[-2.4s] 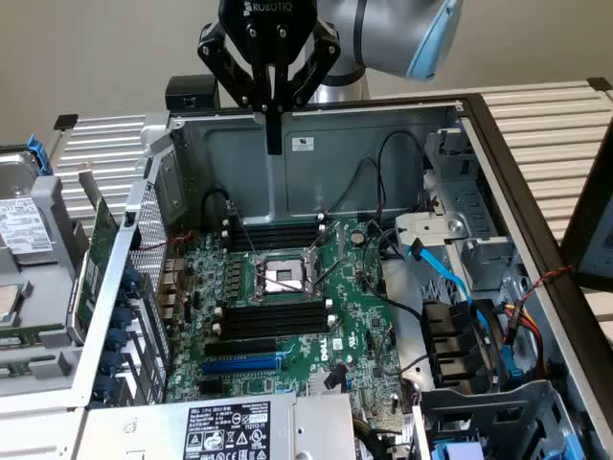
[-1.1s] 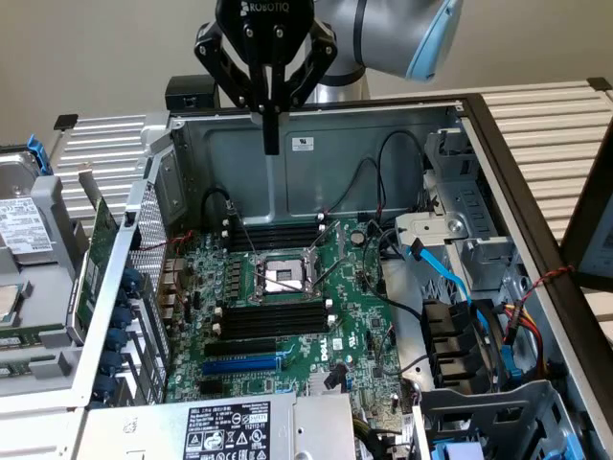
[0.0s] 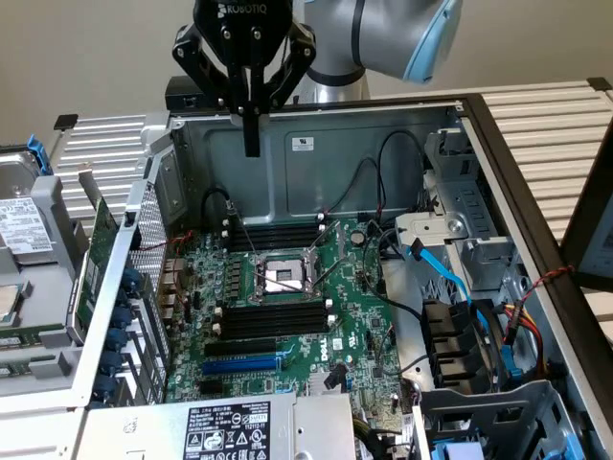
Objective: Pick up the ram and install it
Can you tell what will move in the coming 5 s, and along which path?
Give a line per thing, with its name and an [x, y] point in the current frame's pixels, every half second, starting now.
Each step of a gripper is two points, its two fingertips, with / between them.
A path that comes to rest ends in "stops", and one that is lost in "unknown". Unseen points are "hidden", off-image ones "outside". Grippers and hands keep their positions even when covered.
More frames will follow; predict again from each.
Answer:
black two-finger gripper: [249, 156]/[257, 156] [227, 158]/[235, 158] [205, 160]/[213, 160] [187, 163]/[194, 163] [169, 167]/[176, 167] [151, 170]/[158, 170] [133, 174]/[140, 174] [112, 178]/[120, 178] [89, 182]/[98, 182] [68, 186]/[76, 186] [45, 190]/[54, 190]

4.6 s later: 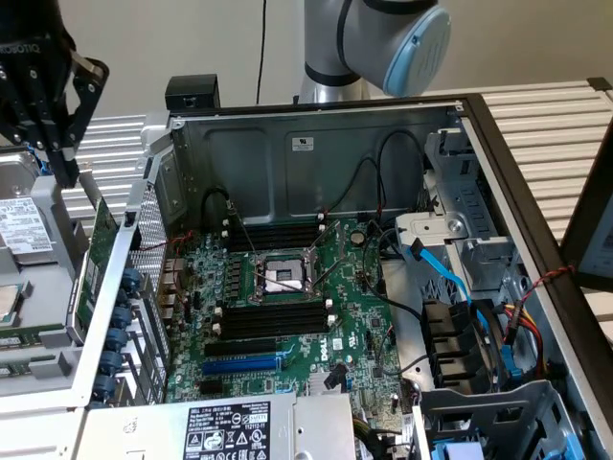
black two-finger gripper: [63, 187]/[72, 187] [40, 190]/[49, 190] [27, 193]/[35, 193] outside outside outside outside outside outside outside outside

